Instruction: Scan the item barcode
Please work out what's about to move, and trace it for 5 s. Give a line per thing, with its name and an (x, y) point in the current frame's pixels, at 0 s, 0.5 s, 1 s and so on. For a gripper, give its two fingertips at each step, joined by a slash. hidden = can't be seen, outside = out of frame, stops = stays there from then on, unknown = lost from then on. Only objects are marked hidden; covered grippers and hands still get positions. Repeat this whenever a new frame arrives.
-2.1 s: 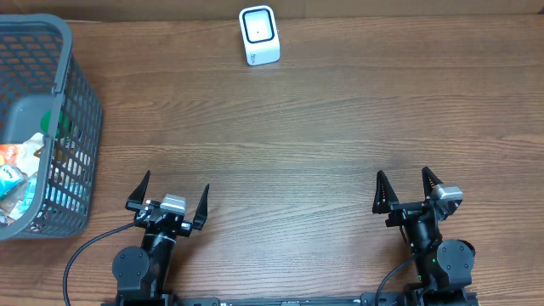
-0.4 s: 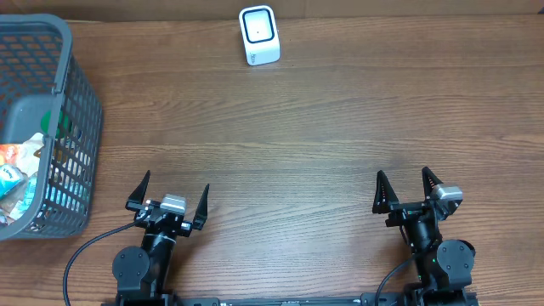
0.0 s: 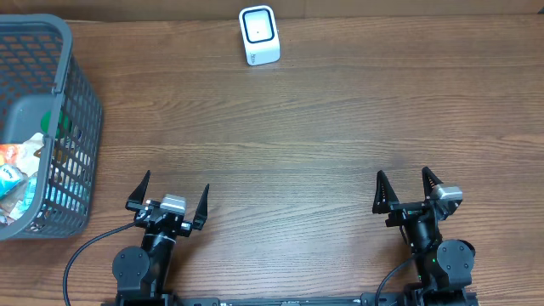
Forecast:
robot's left gripper: (154, 173)/(200, 185) (154, 173)/(200, 185) (154, 173)/(200, 185) (146, 170)/(195, 181) (131, 141)/(186, 154) (126, 66)/(188, 88) (137, 72)/(193, 91) outside outside outside (22, 209)/(42, 174)

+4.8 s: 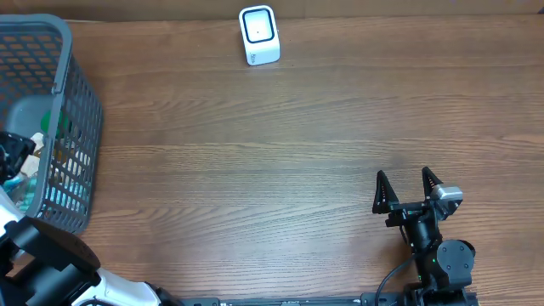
teal wipes packet: (28, 192) hidden hidden hidden (30, 176) (15, 124) (80, 75) (179, 155) (219, 187) stops
robot's left gripper: (7, 197)/(28, 162) (40, 212)/(59, 180) (52, 209)/(63, 188) (58, 213)/(67, 195) (41, 195)/(45, 187) outside (96, 74)/(113, 67) (230, 117)/(243, 115) (220, 108)/(253, 101) (5, 110)/(46, 65) outside/(20, 85)

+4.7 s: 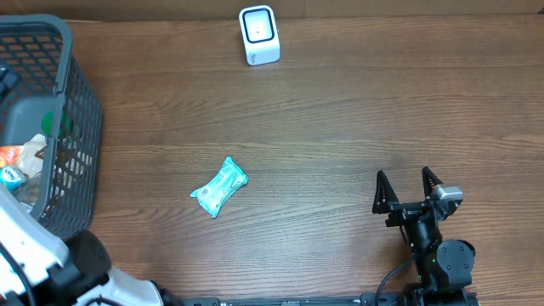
robot's left gripper: outside/(3, 79) (10, 124)/(43, 90) (40, 134)/(74, 107) (44, 140)/(75, 116) (55, 144)/(77, 126) (52, 140)/(76, 121) (60, 142)/(77, 128) (43, 127)/(61, 112) outside (114, 66)/(144, 54) (252, 93)/(278, 93)

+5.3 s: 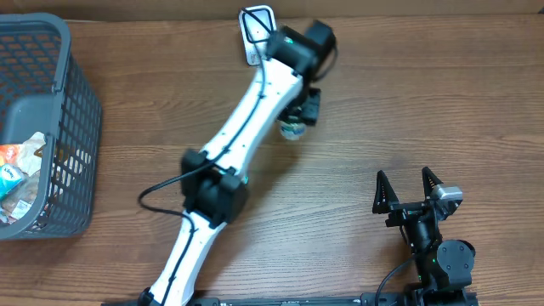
jar with green lid: (293, 123) (295, 139) stops
robot's left gripper: (283, 121)/(305, 124) (283, 140)/(304, 144) (277, 140)/(306, 146) (269, 130)/(306, 135) (135, 53)/(191, 32) outside outside/(7, 127) outside/(23, 155) outside/(9, 155) (8, 185)/(21, 175) (20, 185)/(20, 185)

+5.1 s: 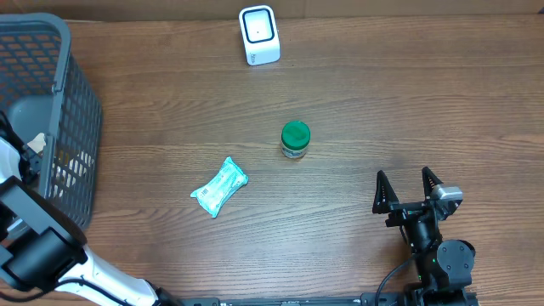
robot's left gripper: (20, 183)/(20, 183) outside outside/(12, 155) outside/(26, 175) (12, 185)/(12, 184) (6, 172)/(6, 172) (30, 169)/(30, 169) (28, 186)/(42, 156) (57, 198)/(78, 162) (67, 193)/(79, 174) (67, 193)/(81, 172)

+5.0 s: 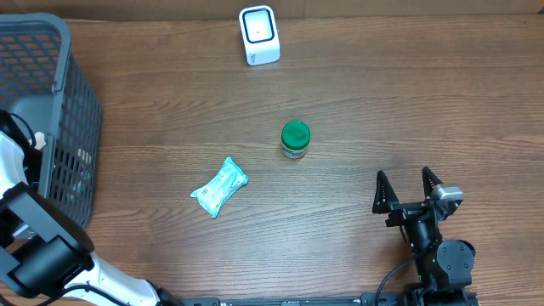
small teal tissue pack: hidden hidden hidden (38, 153) (32, 93) (122, 77) (206, 126) (223, 149) (219, 145) stops
robot's left gripper: (67, 193)/(81, 172) (74, 203)/(91, 179) (79, 197)/(88, 184) (34, 154)/(43, 141) (22, 85)/(34, 70) (136, 73)/(153, 66) (207, 128)/(223, 126) (207, 145)/(233, 141) (160, 71)/(202, 61) (17, 85)/(56, 52) outside

